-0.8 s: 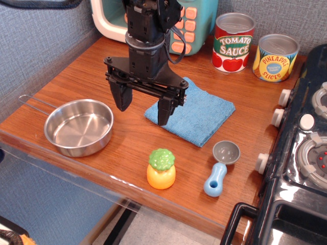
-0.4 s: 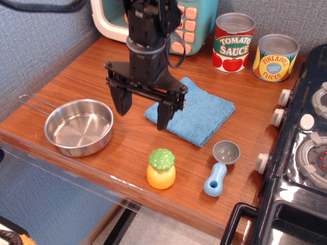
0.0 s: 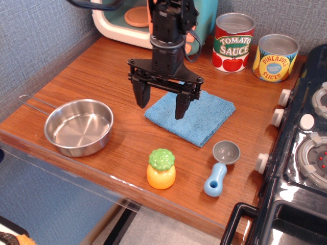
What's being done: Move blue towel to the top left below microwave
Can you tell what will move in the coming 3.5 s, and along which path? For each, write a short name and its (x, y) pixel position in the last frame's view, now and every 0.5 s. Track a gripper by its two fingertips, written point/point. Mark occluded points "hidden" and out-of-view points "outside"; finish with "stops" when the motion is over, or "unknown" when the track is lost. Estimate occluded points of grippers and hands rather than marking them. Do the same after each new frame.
blue towel: (190, 111) (190, 111) (191, 110) (186, 106) (141, 93) (122, 86) (118, 84) (118, 83)
black robot gripper: (143, 108)/(178, 119) (165, 104)/(199, 114) (173, 105)/(204, 116) (174, 104)/(203, 115) (129, 89)/(157, 97) (104, 81)/(129, 88) (98, 69)/(124, 76) (91, 40)/(120, 46)

